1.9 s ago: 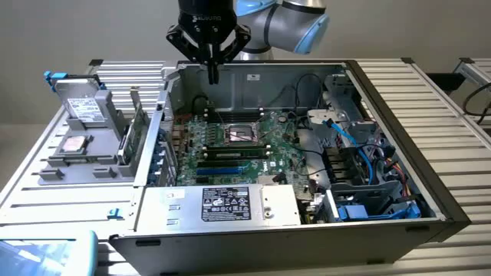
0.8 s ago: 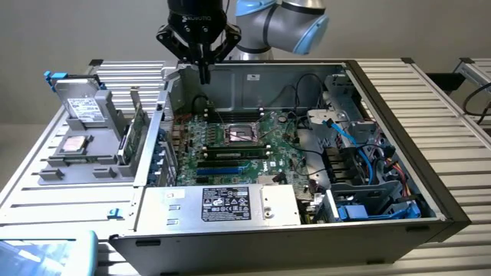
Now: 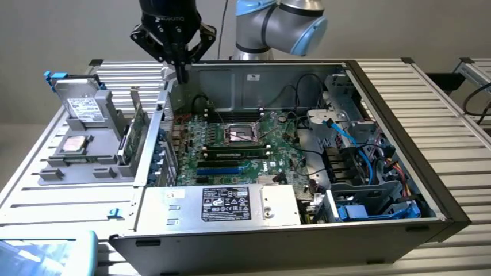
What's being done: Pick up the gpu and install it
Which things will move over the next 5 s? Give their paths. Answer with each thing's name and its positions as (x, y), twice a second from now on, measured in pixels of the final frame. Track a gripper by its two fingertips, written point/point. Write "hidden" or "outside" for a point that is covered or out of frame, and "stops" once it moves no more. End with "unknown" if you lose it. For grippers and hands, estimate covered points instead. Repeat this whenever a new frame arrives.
gripper: (182, 79)/(181, 79) (169, 80)/(168, 80) (156, 80)/(155, 80) (143, 82)/(142, 82) (131, 83)/(130, 83) (118, 84)/(117, 84) (110, 85)/(109, 85) stops

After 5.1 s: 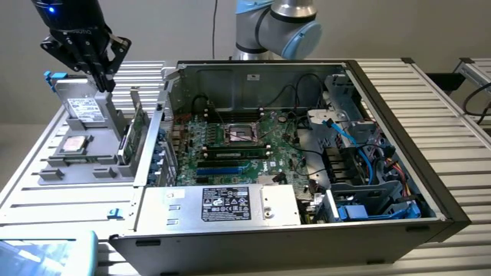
gripper: (109, 87)/(105, 87) (115, 88)/(99, 87) (118, 89)/(98, 88) (119, 93)/(100, 92) (121, 97)/(102, 96) (122, 101)/(104, 100) (119, 104)/(101, 104) (119, 108)/(101, 107) (121, 112)/(103, 111) (124, 115)/(107, 114) (129, 118)/(112, 117)

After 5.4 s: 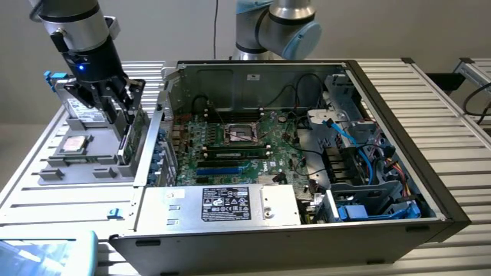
gripper: (131, 120)/(114, 120) (132, 124)/(115, 123) (133, 127)/(117, 126) (134, 130)/(118, 129) (135, 132)/(119, 132) (135, 134)/(119, 133) (136, 134)/(120, 133) (136, 135)/(120, 135) stops

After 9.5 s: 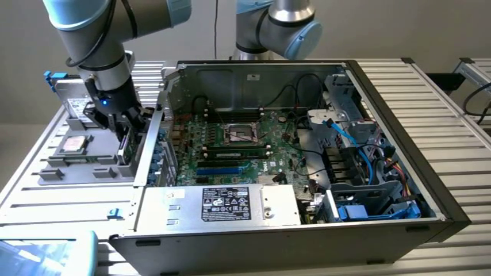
graphics card: (132, 138) (130, 136) (128, 134) (126, 131) (125, 129) (121, 123) (117, 115) (114, 108) (115, 101) (119, 93) (122, 86)
gripper: (139, 139)/(123, 138) (136, 139)/(126, 138) (135, 139)/(127, 138) (134, 137)/(126, 137) (130, 130)/(121, 129) (126, 123)/(117, 122) (123, 115)/(114, 114) (120, 107)/(110, 106) (119, 100)/(109, 99) (120, 92)/(110, 90) (123, 82)/(112, 81)

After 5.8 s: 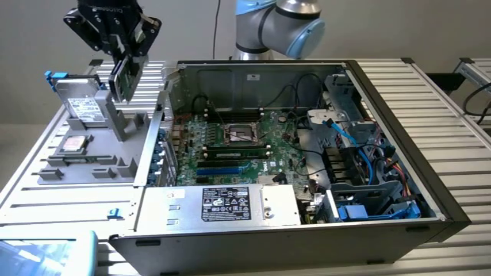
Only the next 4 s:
graphics card: (127, 74) (139, 72) (150, 71) (161, 70) (174, 70) (187, 70) (198, 70) (209, 70) (221, 70)
gripper: (133, 71)/(122, 69) (143, 68)/(132, 67) (155, 68)/(144, 66) (167, 67)/(156, 66) (180, 67)/(169, 66) (193, 67)/(182, 66) (204, 67)/(193, 66) (215, 67)/(204, 67) (226, 69)/(215, 68)

